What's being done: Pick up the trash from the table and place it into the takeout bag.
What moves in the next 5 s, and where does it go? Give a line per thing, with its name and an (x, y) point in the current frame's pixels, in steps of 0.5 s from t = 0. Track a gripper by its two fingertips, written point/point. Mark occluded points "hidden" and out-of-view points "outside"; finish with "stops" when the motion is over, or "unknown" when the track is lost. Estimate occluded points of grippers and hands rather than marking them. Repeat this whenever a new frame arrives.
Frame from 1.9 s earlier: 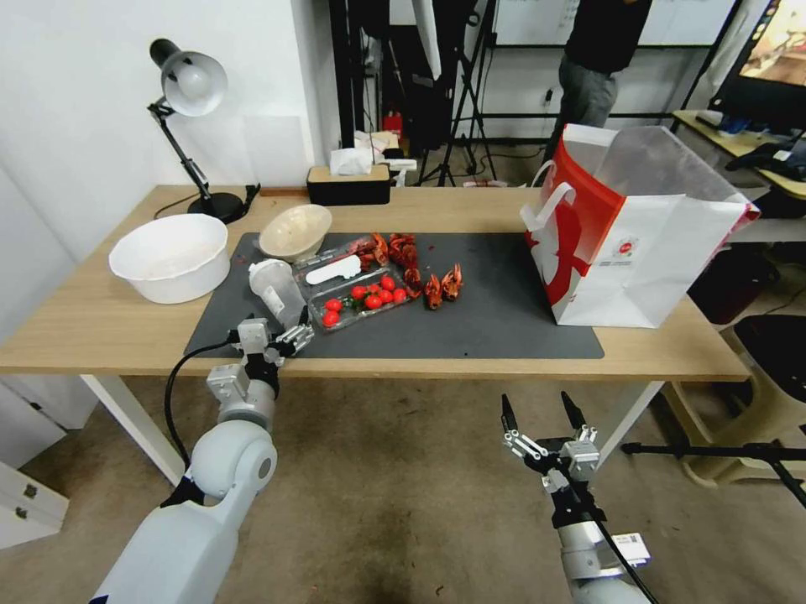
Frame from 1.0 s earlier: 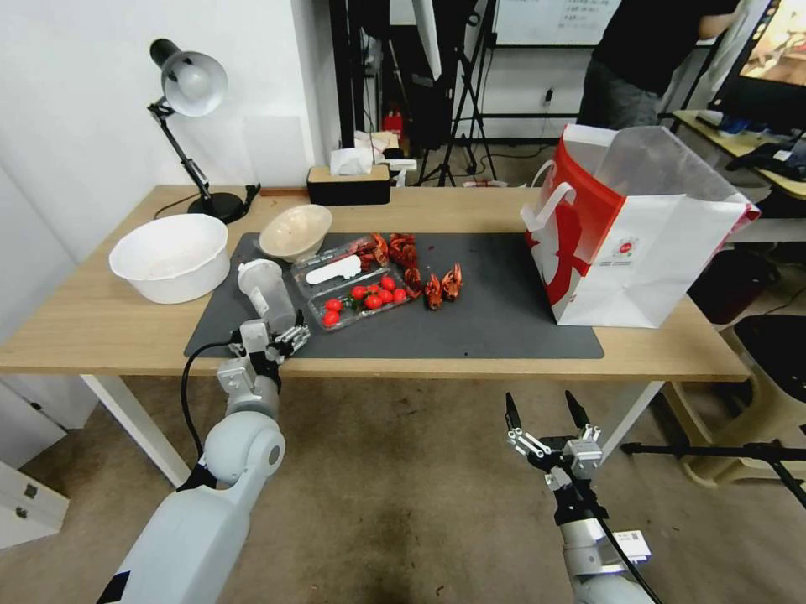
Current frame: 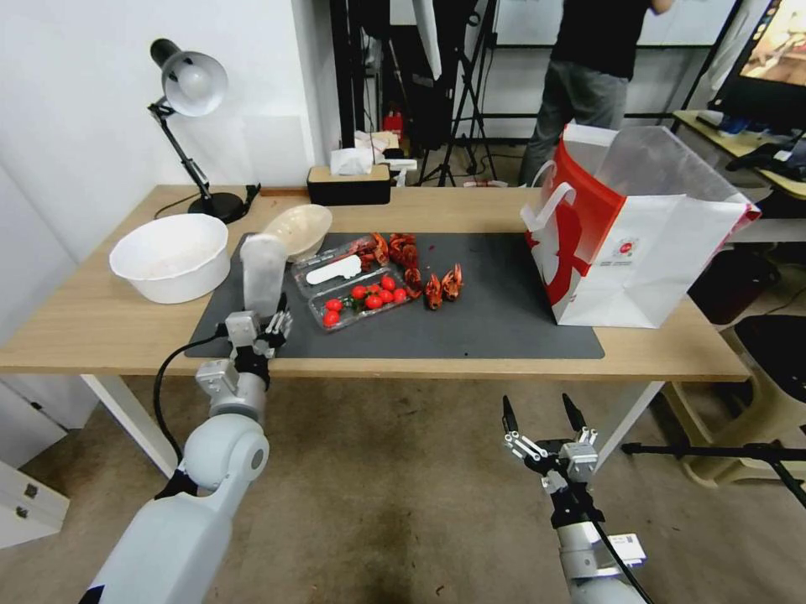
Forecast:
clear plastic cup with lid: (262, 276) (317, 199) (414, 117) (567, 109) (621, 143) hidden hidden hidden hidden hidden hidden
robot's left gripper: (253, 307)/(280, 301) (275, 268)/(303, 268) (360, 166)/(389, 177) (543, 138)/(571, 157) (583, 153)/(604, 179) (578, 119)/(614, 171) (528, 128)/(570, 173) (389, 185)/(438, 208) (306, 238)/(361, 248) (248, 324)/(307, 331) (227, 356)/(288, 361)
robot's right gripper: (565, 394)/(508, 396) (565, 395)/(507, 398) (572, 402)/(512, 404) (575, 411)/(514, 410) (575, 413)/(514, 411) (575, 413)/(514, 411) (572, 413)/(512, 413) (564, 415)/(504, 415) (561, 413)/(501, 415) (565, 407)/(504, 411) (570, 404)/(509, 409)

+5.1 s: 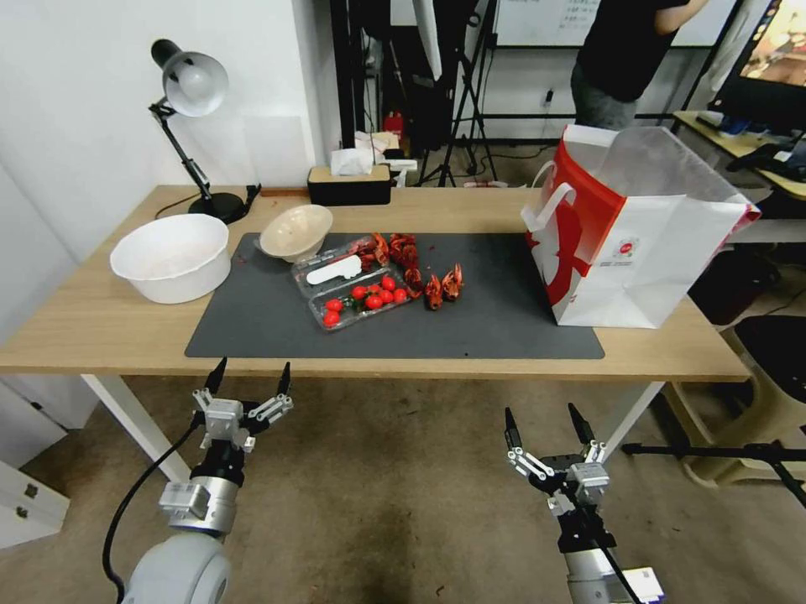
beige paper bowl: (296, 233) (296, 233) (296, 233) (296, 233) (296, 233) (299, 231) (307, 226) (365, 197) (435, 163) (501, 136) (552, 141)
robot's left gripper: (228, 359)/(289, 363) (229, 361)/(289, 365) (238, 316)/(287, 301) (262, 269)/(296, 239) (268, 266)/(299, 235) (276, 257)/(299, 234) (283, 248)/(290, 241) (295, 215)/(295, 215) (355, 164)/(355, 164) (411, 157)/(411, 157) (478, 148)/(478, 148)
robot's right gripper: (571, 404)/(510, 408) (571, 403)/(510, 407) (570, 405)/(509, 409) (571, 409)/(510, 412) (570, 410)/(510, 413) (570, 413)/(510, 415) (569, 414)/(509, 417) (568, 415)/(508, 418) stops

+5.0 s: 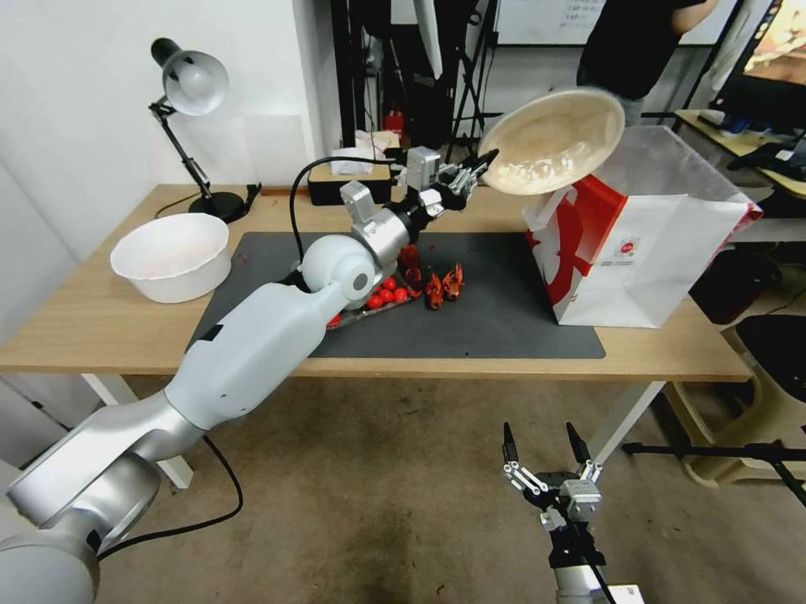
beige paper bowl: (552, 141) (623, 121) (671, 152) hidden hidden hidden hidden hidden hidden hidden hidden
robot's left gripper: (478, 148)/(478, 148) (526, 132)/(526, 132) (624, 144)/(624, 144) (581, 133)/(606, 152) (513, 128)/(565, 157) (391, 159)/(444, 171) (334, 194)/(387, 200) (296, 235)/(348, 237) (234, 295)/(290, 290) (207, 360)/(268, 360) (219, 386)/(279, 389)
robot's right gripper: (569, 420)/(508, 421) (569, 424)/(508, 424) (574, 425)/(513, 425) (572, 426)/(511, 425) (572, 426)/(511, 425) (566, 427)/(506, 427) (565, 429)/(504, 429) (563, 429)/(503, 430) (554, 429)/(494, 432) (568, 408)/(507, 410) (573, 397)/(513, 396)

